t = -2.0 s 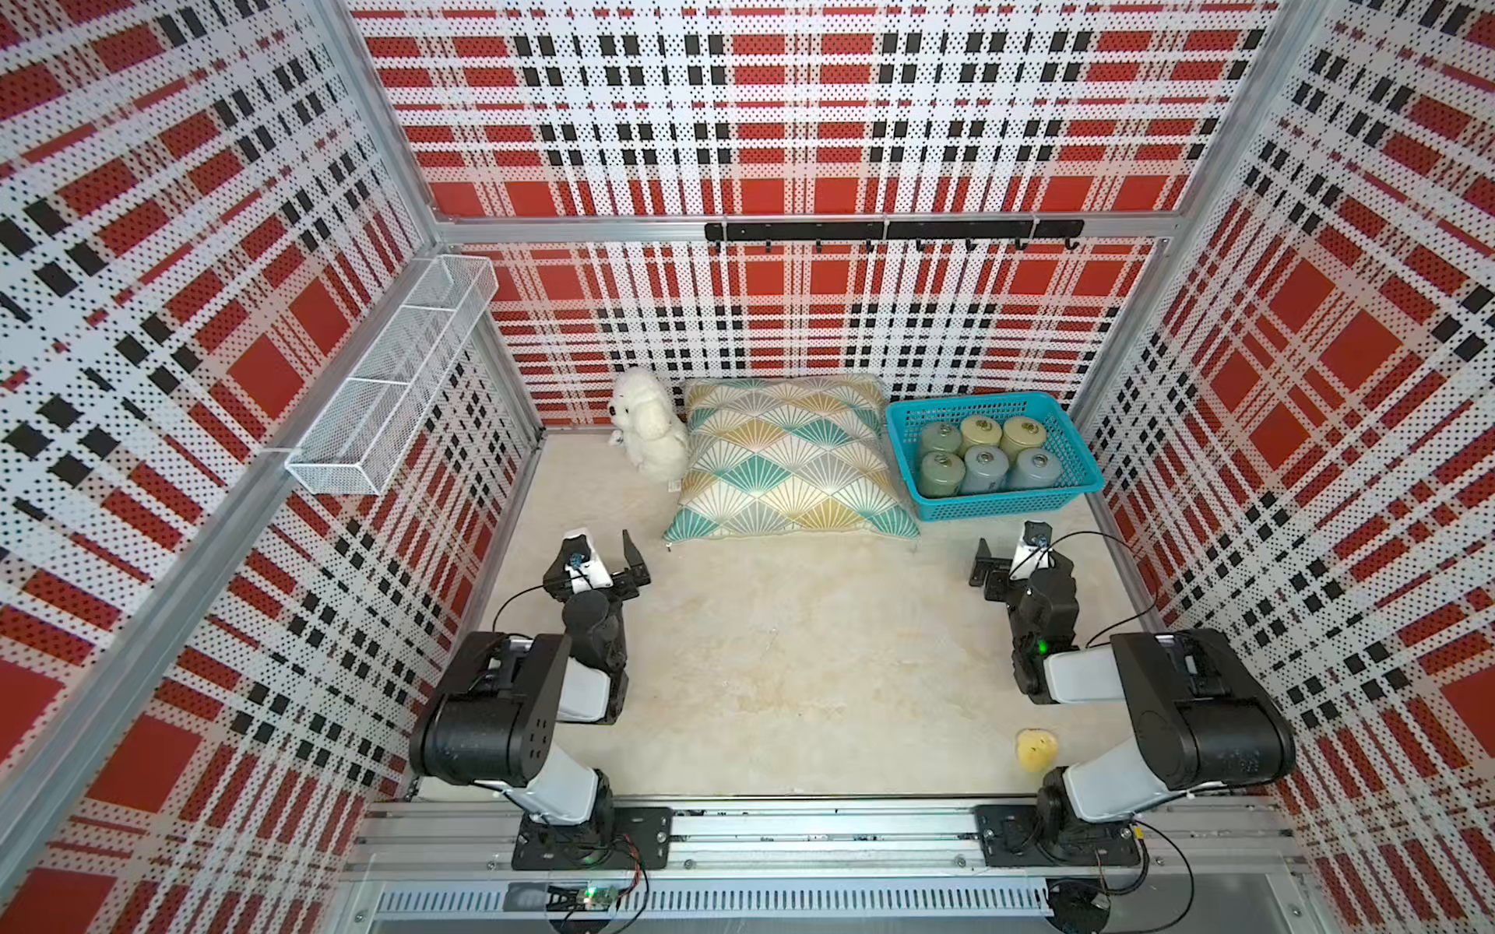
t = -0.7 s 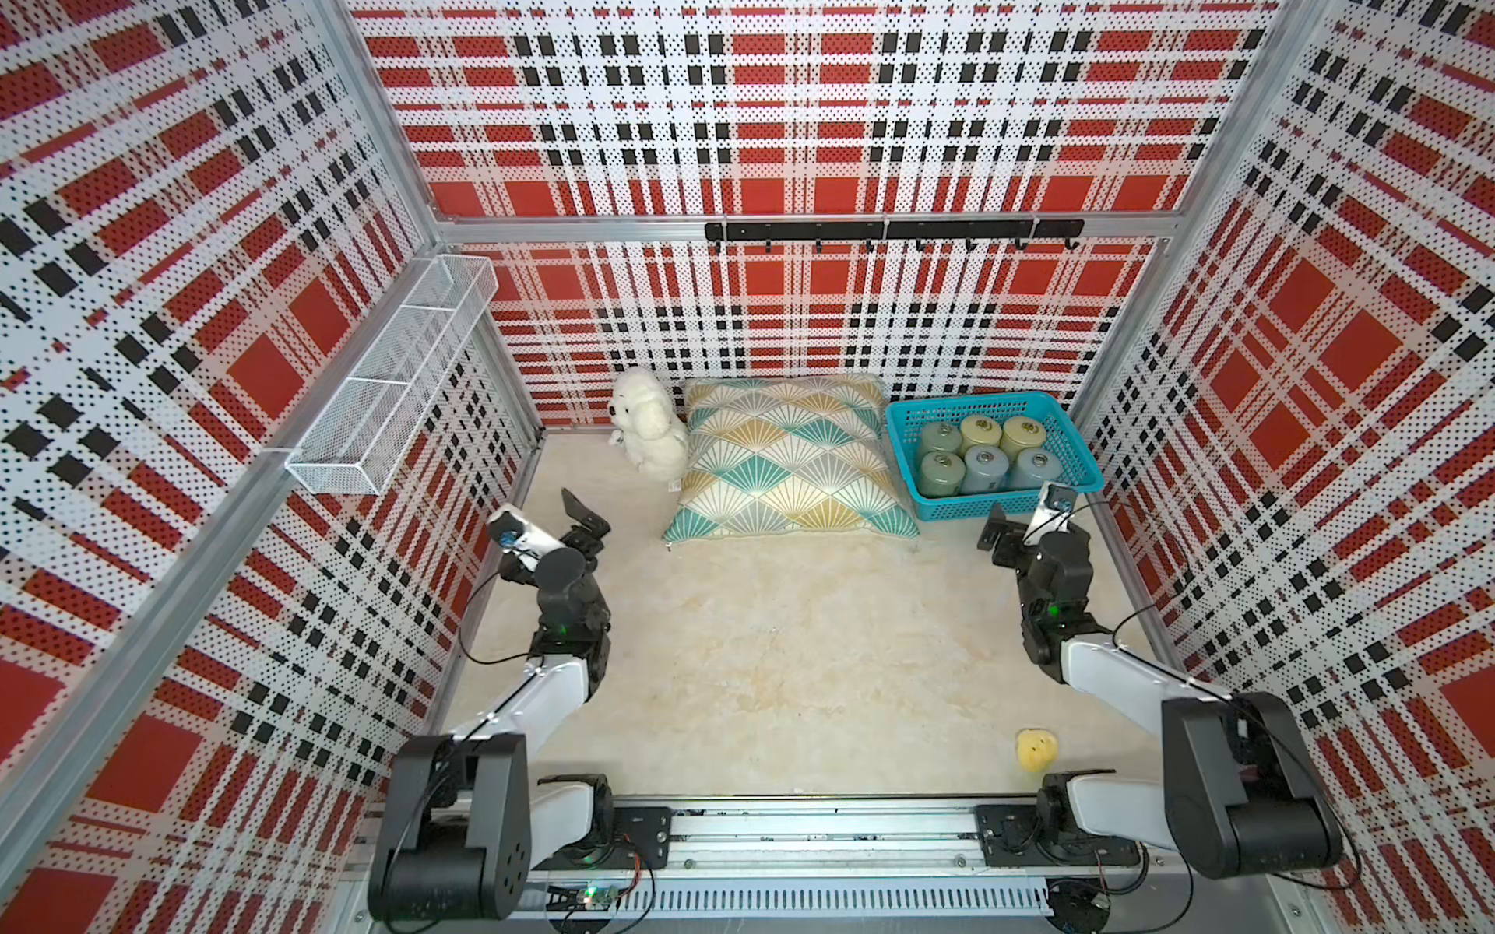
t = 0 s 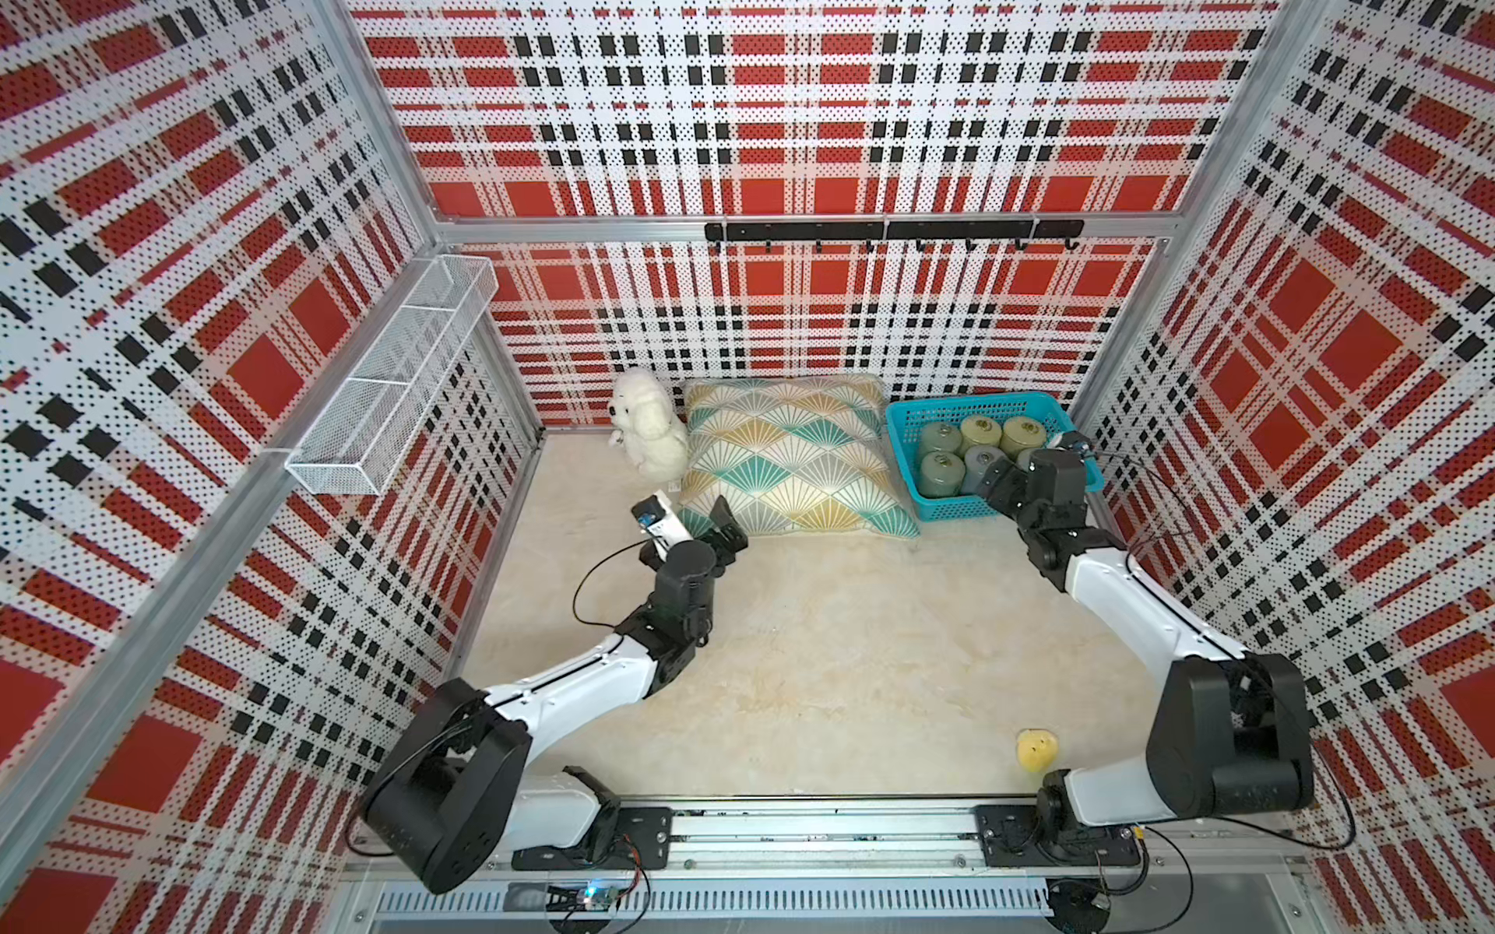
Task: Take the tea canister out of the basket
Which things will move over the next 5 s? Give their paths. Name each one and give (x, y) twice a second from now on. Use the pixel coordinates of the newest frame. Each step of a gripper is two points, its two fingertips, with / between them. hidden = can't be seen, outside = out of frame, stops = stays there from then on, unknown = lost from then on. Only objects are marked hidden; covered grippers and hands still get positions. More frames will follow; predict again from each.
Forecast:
teal plastic basket: (993, 453) (993, 453) (993, 453) (993, 453) (993, 453) (992, 453) (991, 463) (995, 518) (997, 560) stops
green tea canister: (939, 441) (939, 441) (939, 441) (939, 441) (939, 441) (939, 442) (939, 451) (939, 509) (937, 551) stops
green tea canister: (941, 474) (941, 474) (941, 474) (941, 474) (941, 474) (941, 474) (942, 485) (946, 549) (948, 598) stops
yellow tea canister: (981, 437) (981, 437) (981, 437) (981, 437) (981, 437) (981, 437) (981, 446) (983, 499) (981, 537) stops
yellow tea canister: (1023, 437) hidden hidden hidden (1023, 437) (1021, 437) (1022, 446) (1028, 494) (1028, 532) stops
grey-blue tea canister: (983, 469) (983, 469) (983, 469) (983, 469) (983, 469) (983, 470) (985, 479) (993, 537) (995, 581) stops
grey-blue tea canister: hidden hidden hidden hidden hidden (1034, 470) (1034, 479) (1043, 532) (1049, 574) stops
robot's left gripper: (669, 525)/(721, 499) (702, 531)/(759, 516) (702, 531)/(759, 515) (701, 530)/(758, 514) (699, 530)/(756, 513) (700, 529)/(757, 513) (700, 530)/(758, 513) (701, 530)/(759, 514) (706, 531)/(764, 517) (783, 535)/(835, 531) (795, 501)/(841, 491)
robot's right gripper: (994, 467)/(1039, 495) (975, 441)/(1000, 453) (978, 469)/(1002, 479) (967, 473)/(993, 485) (1014, 474)/(1038, 496) (1021, 487)/(1032, 503) (1021, 496)/(1027, 509) (1037, 566)/(1042, 578) (1042, 608)/(1047, 620) stops

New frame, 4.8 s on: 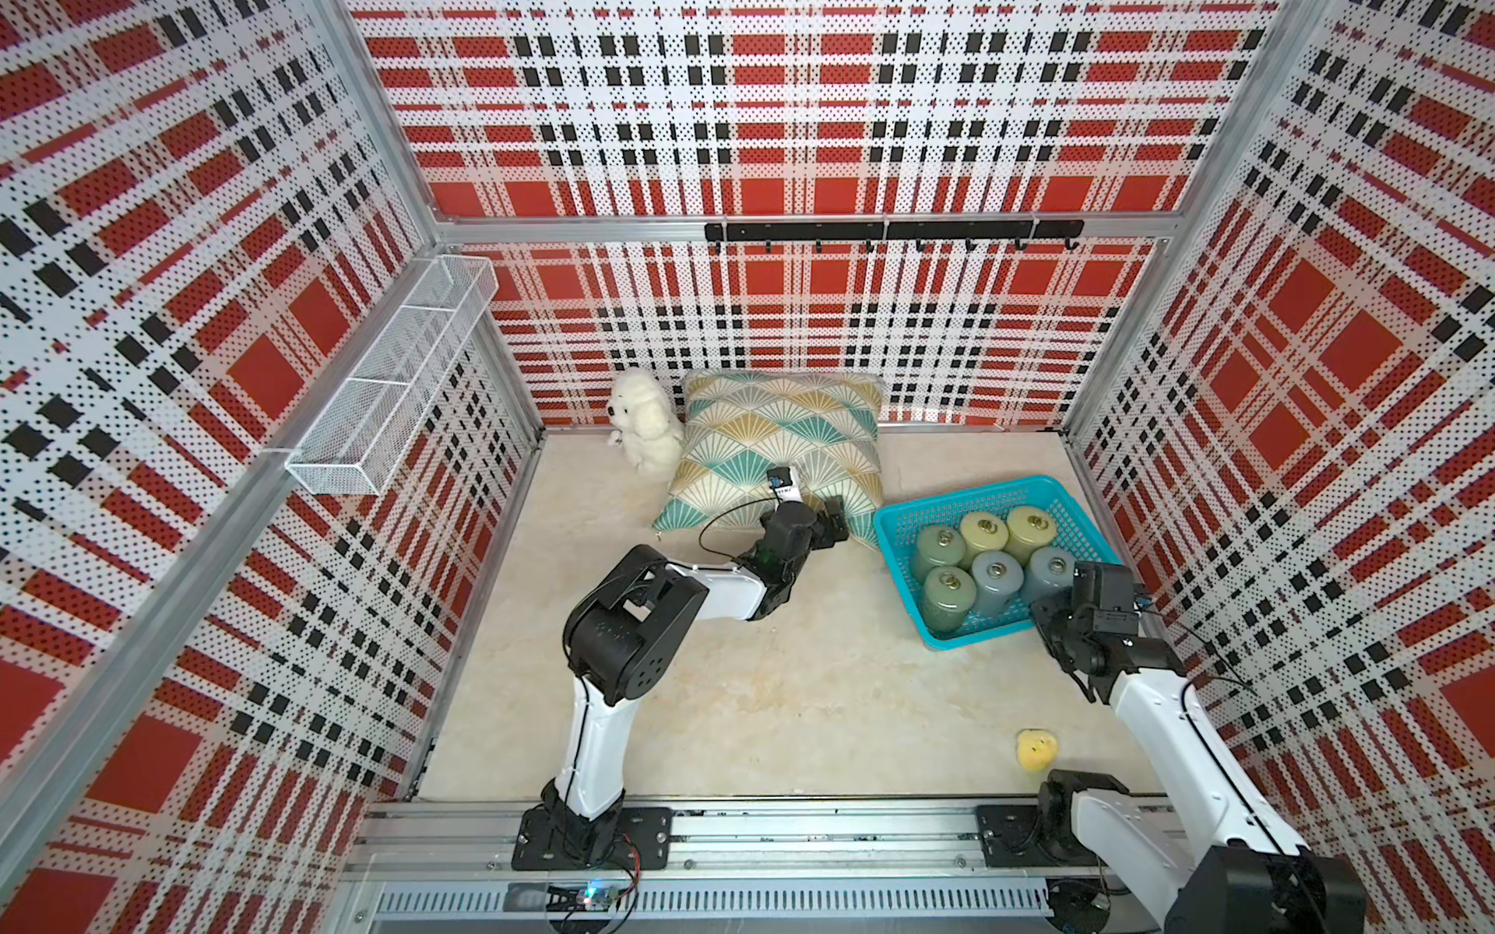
teal plastic basket: (997, 560) (971, 566) (929, 575) (893, 575) (884, 572) (883, 572) (881, 574) (839, 588) (822, 593) stops
fan-patterned pillow: (776, 453) (770, 449) (766, 450) (762, 451) (762, 451) (762, 451) (762, 451) (741, 452) stops
white plush toy: (647, 425) (642, 423) (637, 424) (634, 425) (633, 425) (633, 425) (633, 425) (611, 425) stops
green tea canister: (937, 551) (910, 558) (864, 572) (826, 570) (817, 559) (815, 558) (811, 560) (772, 571) (757, 574) hidden (757, 574)
green tea canister: (948, 598) (919, 605) (878, 617) (836, 614) (826, 608) (825, 607) (821, 609) (774, 623) (757, 628) stops
yellow tea canister: (981, 537) (955, 542) (907, 552) (869, 553) (863, 549) (862, 549) (860, 551) (823, 563) (808, 567) stops
yellow tea canister: (1028, 532) (1000, 536) (949, 541) (912, 542) (909, 542) (909, 542) (907, 544) (871, 559) (857, 565) stops
grey-blue tea canister: (995, 581) (965, 587) (923, 596) (884, 598) (875, 595) (874, 595) (872, 597) (827, 611) (811, 616) stops
grey-blue tea canister: (1049, 574) (1021, 578) (978, 583) (941, 586) (931, 590) (930, 591) (926, 593) (885, 610) (869, 616) stops
robot's left gripper: (793, 507)/(840, 499) (795, 504)/(845, 497) (781, 501)/(832, 494) (757, 500)/(812, 493) (757, 551)/(815, 549) (760, 566)/(817, 563) (746, 568)/(803, 564) (723, 566)/(780, 559) (705, 573)/(762, 564) (738, 551)/(799, 549) (732, 543)/(785, 540)
robot's right gripper: (1040, 608)/(1047, 622) (1021, 609)/(1027, 621) (958, 623)/(968, 636) (887, 626)/(915, 647) (872, 616)/(930, 638) (948, 513)/(1003, 542) (924, 517)/(974, 538) (872, 539)/(922, 559) (881, 556)/(931, 580) (874, 541)/(927, 548) (866, 559)/(914, 555)

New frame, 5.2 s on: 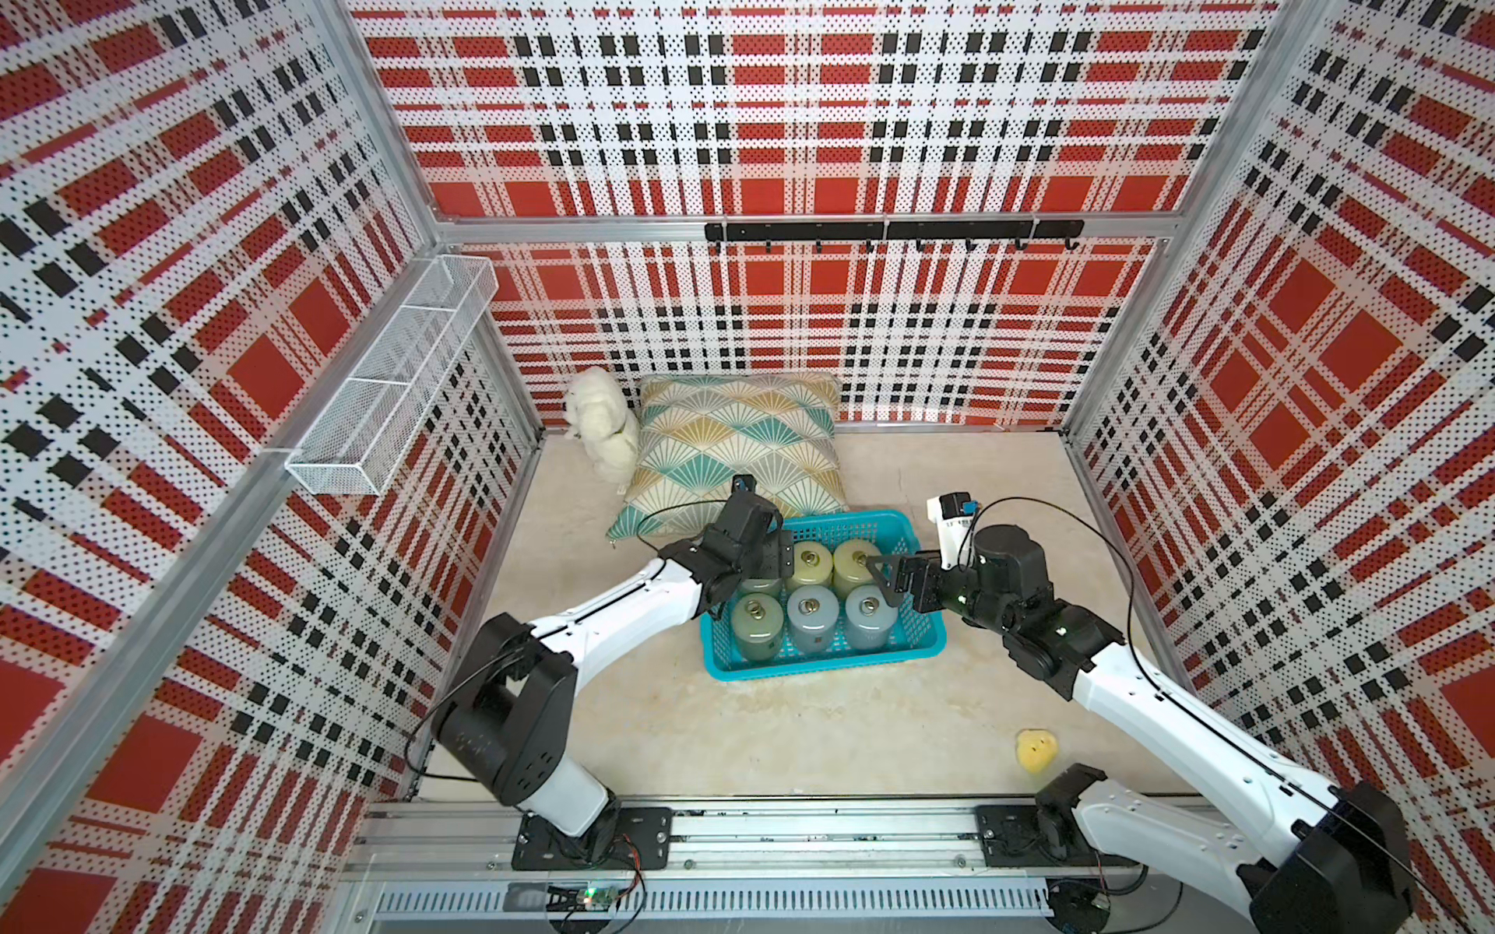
green tea canister: (757, 574) (757, 574) (758, 574) (762, 574) (762, 574) (762, 567) (721, 543) (655, 572) (655, 585) stops
robot's left gripper: (735, 546)/(788, 547) (733, 557)/(784, 562) (730, 572)/(782, 581) (734, 567)/(788, 578) (737, 574)/(781, 584) (735, 568)/(781, 579) (711, 529)/(762, 534) (618, 563)/(671, 554) (624, 585)/(672, 572) (639, 588)/(686, 577) (634, 587)/(689, 575)
robot's right gripper: (867, 562)/(915, 557) (867, 565)/(915, 560) (868, 565)/(915, 560) (852, 577)/(892, 567) (850, 579)/(889, 568) (848, 579)/(888, 568) (828, 598)/(868, 584) (817, 608)/(858, 591) stops

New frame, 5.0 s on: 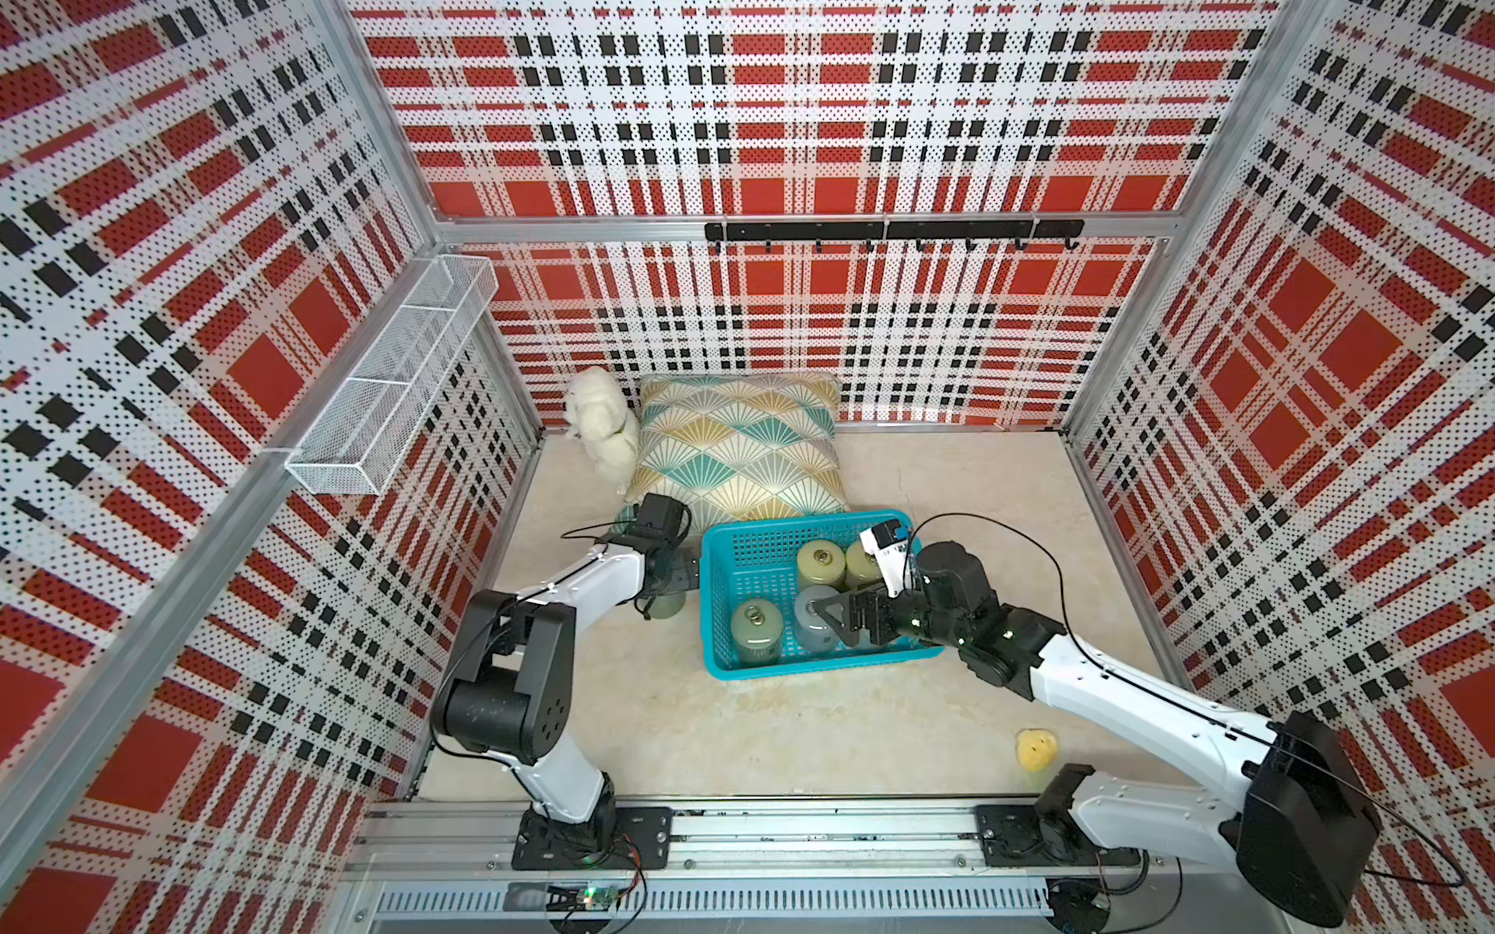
yellow tea canister: (867, 565) (867, 565) (867, 565) (867, 565) (867, 565) (867, 565) (867, 565) (870, 563) (915, 528) (938, 515) (940, 507)
robot's left gripper: (634, 587)/(689, 575) (641, 552)/(700, 539) (670, 542)/(731, 536) (719, 572)/(779, 571) (726, 568)/(787, 563) (723, 566)/(783, 561) (729, 567)/(789, 565) (742, 570)/(801, 572) (786, 568)/(844, 578) (820, 562)/(879, 578) (820, 562)/(879, 578)
robot's right gripper: (816, 608)/(858, 592) (820, 579)/(868, 566) (826, 548)/(881, 543) (855, 560)/(904, 558) (848, 555)/(897, 552) (848, 563)/(900, 558) (843, 568)/(894, 562) (848, 569)/(895, 563) (885, 516)/(937, 517) (943, 491)/(994, 501) (927, 506)/(973, 514)

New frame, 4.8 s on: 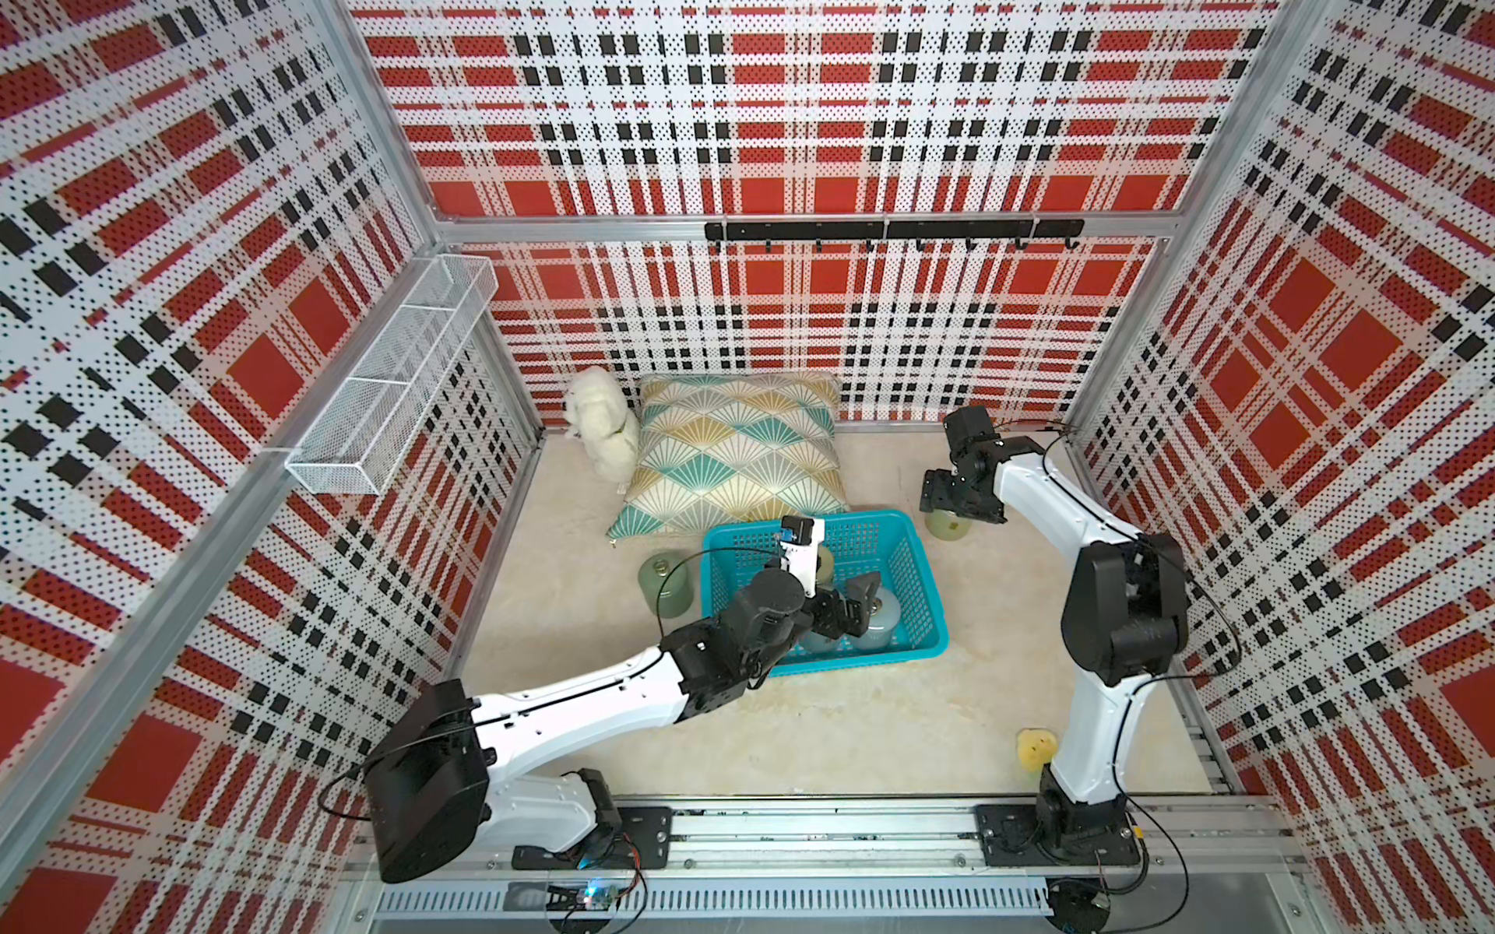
yellow tea canister: (946, 514) (931, 496) (916, 488) (914, 490) (916, 489) hidden (918, 488) (918, 488) (918, 488) (918, 488) hidden
robot's left gripper: (820, 562)/(879, 578) (819, 562)/(879, 578) (812, 557)/(871, 571) (810, 555)/(869, 569) (782, 544)/(840, 550) (724, 564)/(781, 560) (716, 581)/(773, 577) (720, 585)/(777, 584) (721, 584)/(777, 584) (724, 586)/(781, 588) (752, 586)/(810, 593)
robot's right gripper: (931, 502)/(979, 511) (920, 485)/(965, 493) (901, 478)/(944, 485) (895, 478)/(944, 486) (904, 460)/(958, 470) (836, 490)/(894, 487) (782, 554)/(839, 539) (783, 585)/(836, 568) (783, 577)/(828, 563) (783, 574)/(829, 560) (800, 544)/(850, 532)

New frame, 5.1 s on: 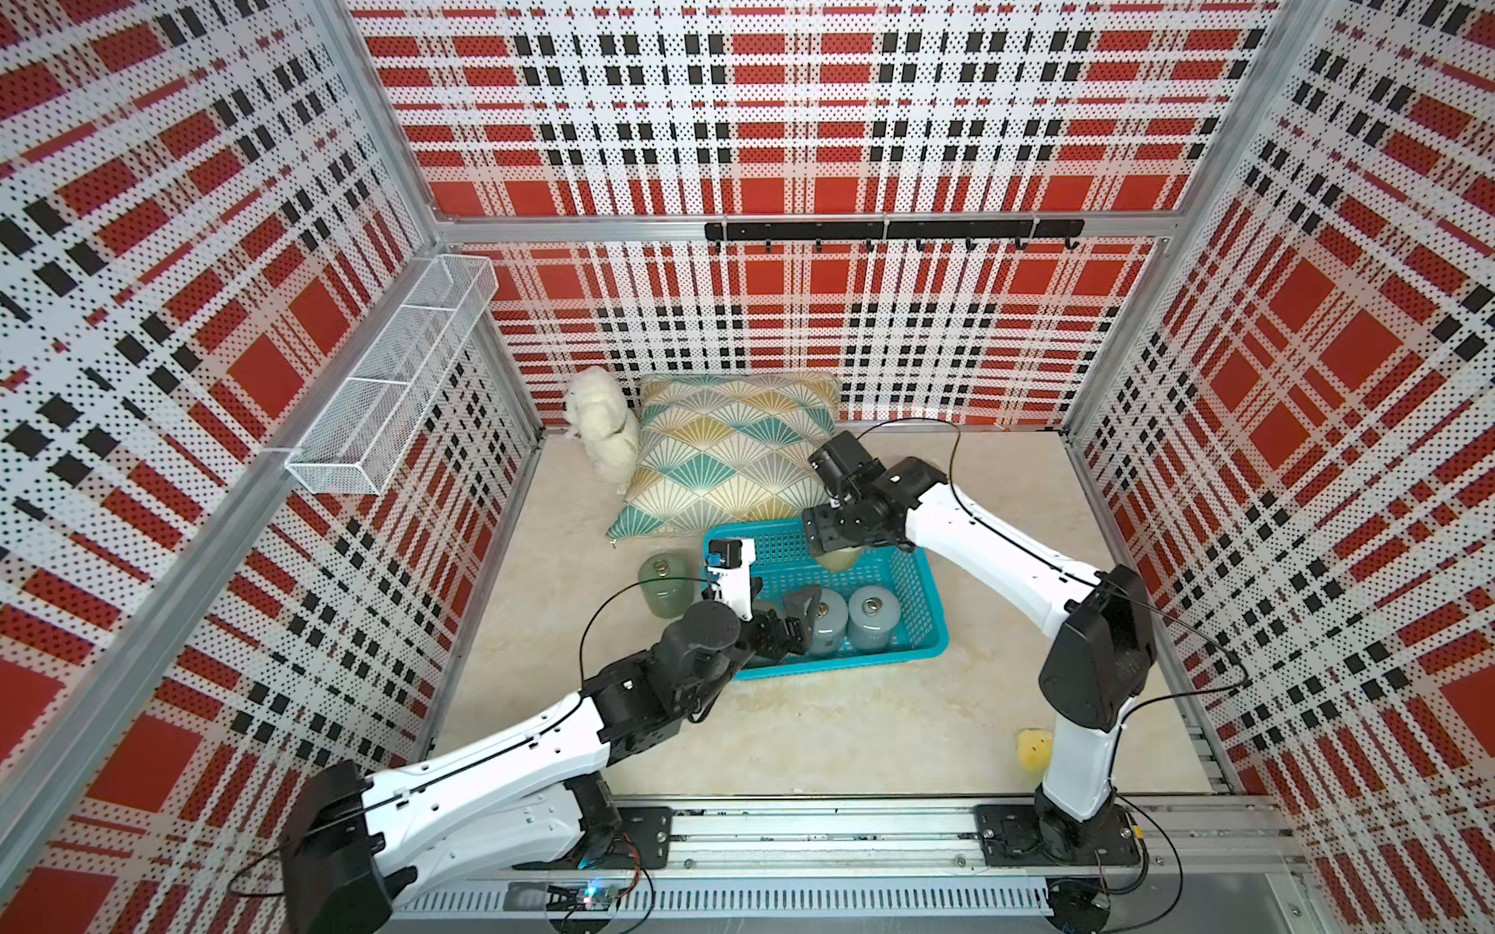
yellow tea canister: (836, 544) (958, 518) (979, 509) (976, 491) (972, 495) (972, 495) hidden (974, 493) stops
robot's left gripper: (761, 582)/(819, 591) (790, 577)/(849, 590) (795, 574)/(854, 590) (786, 571)/(844, 585) (781, 566)/(838, 579) (780, 565)/(837, 577) (775, 563)/(832, 574) (751, 586)/(808, 591) (755, 598)/(812, 607) (754, 599)/(811, 609) (765, 607)/(821, 620)
robot's right gripper: (815, 535)/(865, 525) (936, 504)/(988, 512) (962, 493)/(1012, 506) (962, 473)/(1006, 488) (956, 482)/(999, 496) (954, 476)/(1004, 492) (939, 463)/(997, 479) (866, 535)/(925, 529) (851, 607)/(907, 593) (850, 629)/(905, 613) (848, 637)/(900, 620)

